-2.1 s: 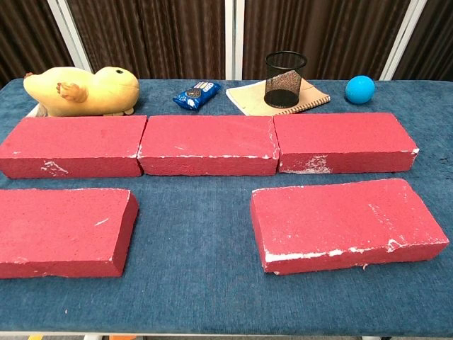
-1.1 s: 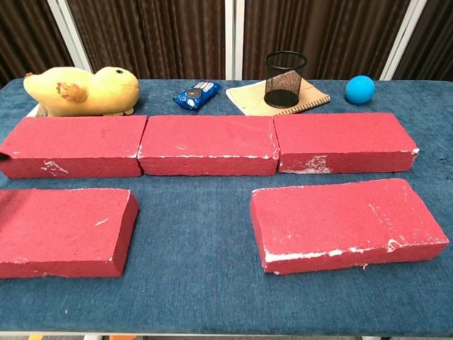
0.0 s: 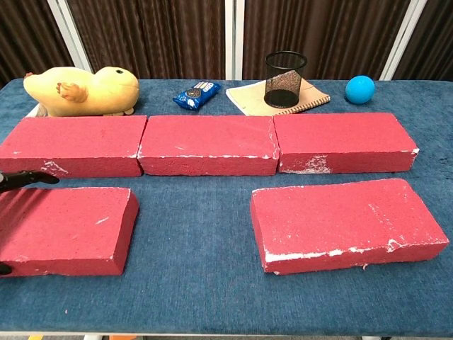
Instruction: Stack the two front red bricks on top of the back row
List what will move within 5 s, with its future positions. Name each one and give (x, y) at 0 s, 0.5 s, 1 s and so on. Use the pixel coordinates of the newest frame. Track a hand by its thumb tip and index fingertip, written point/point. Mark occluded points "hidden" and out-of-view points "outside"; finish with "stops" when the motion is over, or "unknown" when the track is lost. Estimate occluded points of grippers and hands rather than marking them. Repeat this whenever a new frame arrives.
red foam brick: (46, 231) (50, 229) (60, 195) (98, 141) (120, 121) (121, 120) (123, 124) stops
left robot hand: (12, 270)/(59, 181) (18, 268)/(65, 179) (30, 234)/(75, 144) (81, 172)/(116, 97) (110, 144)/(136, 83) (114, 140)/(136, 84) (115, 145)/(139, 89) (117, 147)/(141, 92) stops

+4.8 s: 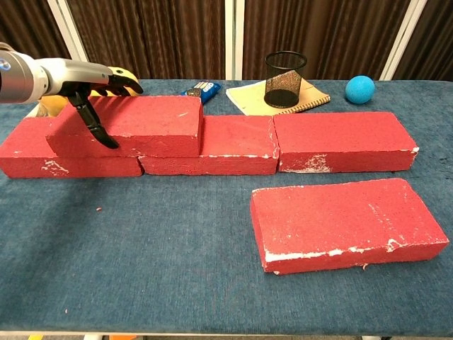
left robot hand: (118, 147)/(143, 92) (118, 146)/(144, 94) (118, 147)/(147, 94) (117, 146)/(144, 93) (115, 146)/(143, 94) (117, 144)/(144, 91) (118, 114)/(144, 49) outside outside outside outside
right robot hand: outside outside outside outside outside outside outside outside (439, 254)/(356, 168) (390, 263)/(316, 178) (367, 258)/(305, 176)

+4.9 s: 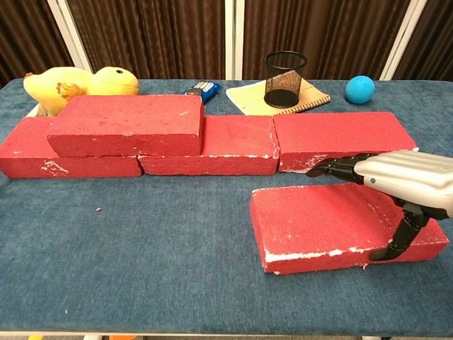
red foam brick with chipped white edge: (345, 225) (344, 224) (342, 222) (348, 166) (331, 123) (306, 119) (294, 120) (283, 119) (277, 120) (275, 121) (272, 122)
right robot hand: (369, 257)/(306, 174) (359, 262)/(299, 182) (353, 260)/(297, 178) (356, 205)/(304, 120) (335, 156)/(291, 80) (310, 146)/(271, 81) (297, 146)/(260, 85) (287, 145)/(251, 84) (281, 146)/(247, 86) (279, 146)/(245, 87) (276, 147)/(243, 89)

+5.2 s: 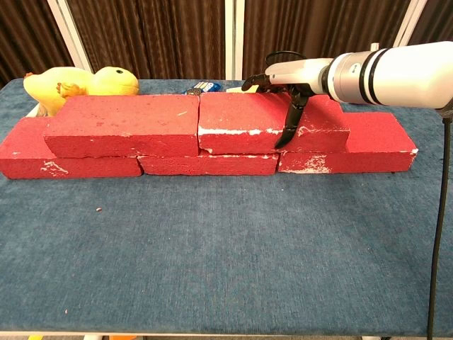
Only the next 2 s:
right robot hand: (275, 147)/(242, 89) (273, 149)/(241, 91) (275, 145)/(242, 86) (283, 132)/(248, 64) outside

